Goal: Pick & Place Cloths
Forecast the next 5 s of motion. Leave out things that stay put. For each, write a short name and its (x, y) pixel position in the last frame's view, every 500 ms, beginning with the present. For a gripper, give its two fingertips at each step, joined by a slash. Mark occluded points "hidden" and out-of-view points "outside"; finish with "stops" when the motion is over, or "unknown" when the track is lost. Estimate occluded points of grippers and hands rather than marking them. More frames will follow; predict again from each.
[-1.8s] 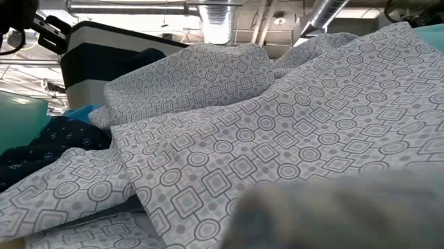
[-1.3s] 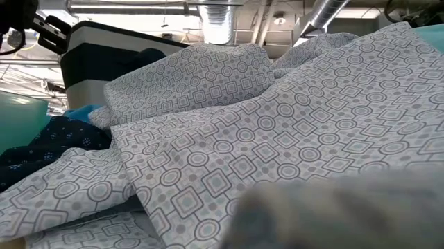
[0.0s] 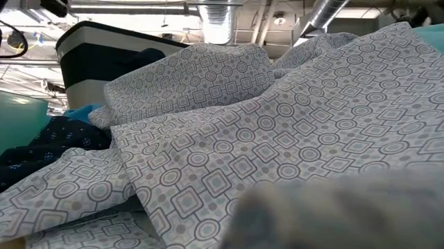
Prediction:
robot's left gripper: outside outside outside outside outside outside (248, 13)/outside (236, 49)/(246, 39) (240, 82)/(252, 72) (239, 86)/(250, 80) (245, 61)/(245, 61)
robot's right gripper: (344, 63)/(344, 63) (347, 19)/(347, 19) outside outside outside outside outside/(338, 11) outside/(351, 10) outside/(354, 7) outside/(354, 7) outside/(348, 1)

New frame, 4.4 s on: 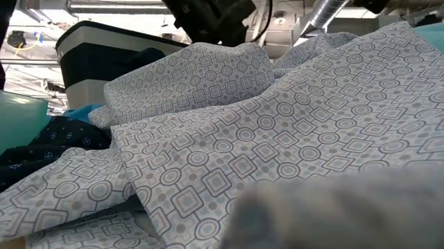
small black cloth: hidden hidden (194, 29) (135, 27) (77, 25) hidden hidden hidden hidden hidden hidden
robot's left gripper: (238, 84)/(251, 77) (245, 76)/(245, 76) outside outside outside outside outside outside outside outside outside
robot's right gripper: outside/(354, 7) outside/(349, 3) outside outside outside/(311, 3) outside/(312, 5) outside outside/(314, 8) (353, 26)/(344, 45) (387, 24)/(373, 40) (394, 4)/(376, 22)

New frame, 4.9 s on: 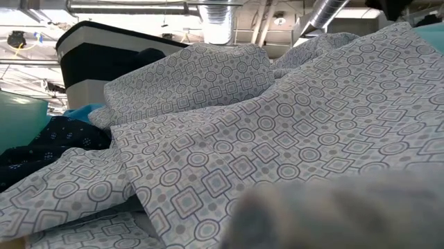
teal cloth: (427, 66) (427, 66) (427, 66) (427, 66) (427, 64) (425, 50) (411, 33) (401, 33) (399, 32) (385, 30) (328, 24)
robot's right gripper: outside/(388, 21) (391, 35)/(371, 51) (398, 45)/(369, 65) (399, 58)/(367, 77) (379, 61)/(367, 69) outside outside outside outside outside outside

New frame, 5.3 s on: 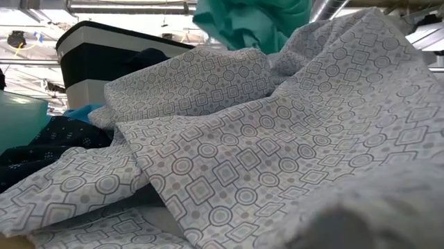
teal cloth: (258, 19) (253, 18) (226, 6) (258, 15) (302, 28) (319, 35) (327, 47) (334, 62) (329, 73) (310, 68) (329, 85)
gray geometric-patterned cloth: (257, 145) (255, 147) (255, 148) (250, 154) (243, 160) stops
robot's right gripper: outside outside outside outside outside outside outside (315, 18)/(315, 18) (298, 37)/(298, 37) (278, 16)/(278, 16) (336, 65)/(336, 65)

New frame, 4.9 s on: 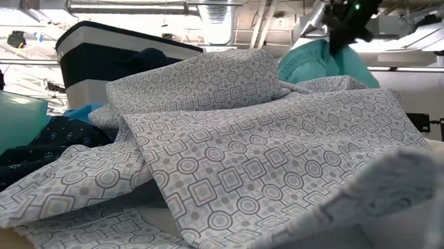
teal cloth: (327, 82) (329, 94) (311, 97) (314, 104) (316, 108) (318, 112) (323, 119) (328, 125) (332, 130) stops
robot's right gripper: (329, 60)/(329, 60) (330, 85)/(330, 85) (298, 82)/(298, 82) (338, 136)/(338, 136) (322, 92)/(326, 94) (299, 61)/(296, 64) (294, 80)/(293, 80) (337, 107)/(337, 107) (345, 148)/(345, 148) (340, 129)/(343, 128) (334, 52)/(341, 56)

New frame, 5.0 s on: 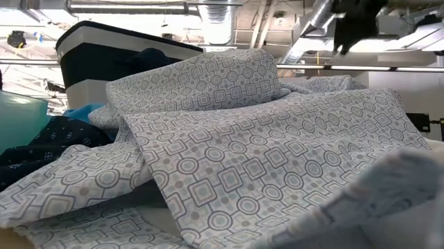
gray geometric-patterned cloth: (241, 161) (241, 161) (241, 164) (246, 146) (246, 107) (243, 90) (241, 84) (250, 75) (287, 65) (303, 69) (311, 71)
white cloth: (406, 158) (406, 158) (406, 158) (406, 158) (404, 156) (402, 154) (373, 143) (338, 135) (339, 154) (340, 162) (340, 162)
robot's left gripper: outside (269, 42)/(278, 25) (271, 141)/(280, 150) (259, 107)/(259, 107) outside outside outside outside outside (262, 22)/(284, 8) (298, 3)/outside
robot's right gripper: (334, 52)/(341, 56) (343, 23)/(349, 34) (344, 18)/(348, 31) (346, 13)/(349, 27) outside outside outside/(181, 8) outside outside outside outside

